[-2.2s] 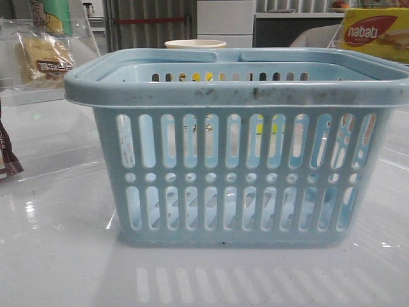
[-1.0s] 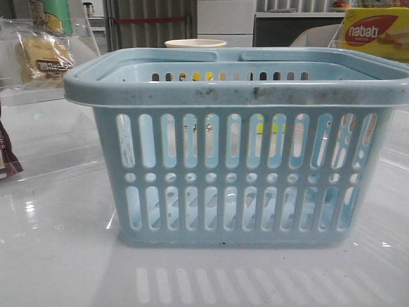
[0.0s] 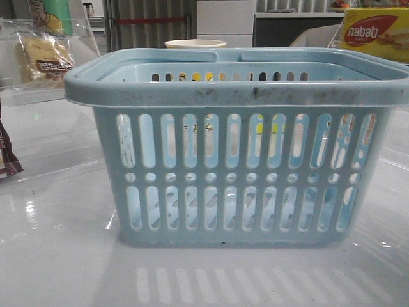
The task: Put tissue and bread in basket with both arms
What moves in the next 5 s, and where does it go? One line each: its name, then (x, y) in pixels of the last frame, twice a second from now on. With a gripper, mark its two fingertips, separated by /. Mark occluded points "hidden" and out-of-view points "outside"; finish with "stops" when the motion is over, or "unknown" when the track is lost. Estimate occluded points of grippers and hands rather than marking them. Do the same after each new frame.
black tissue pack: hidden hidden hidden hidden hidden hidden hidden (257, 69) (281, 177) (298, 200) (299, 201)
right gripper: outside outside outside outside outside outside outside (250, 49)/(282, 51) (238, 53)/(289, 49) outside outside

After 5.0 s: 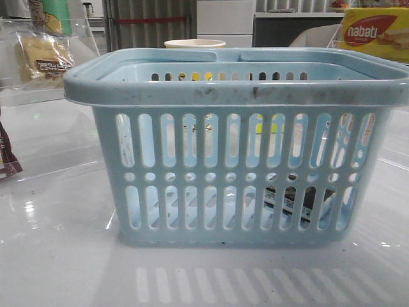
bread in clear wrapper: (43, 58) (43, 58) (43, 58) (43, 58) (45, 57) (70, 36) (96, 15) (149, 19) (190, 88) (173, 155) (165, 167)
left gripper: outside outside outside outside (7, 65)/(43, 61) outside outside outside (171, 44)/(194, 40) (162, 51)/(200, 50) outside

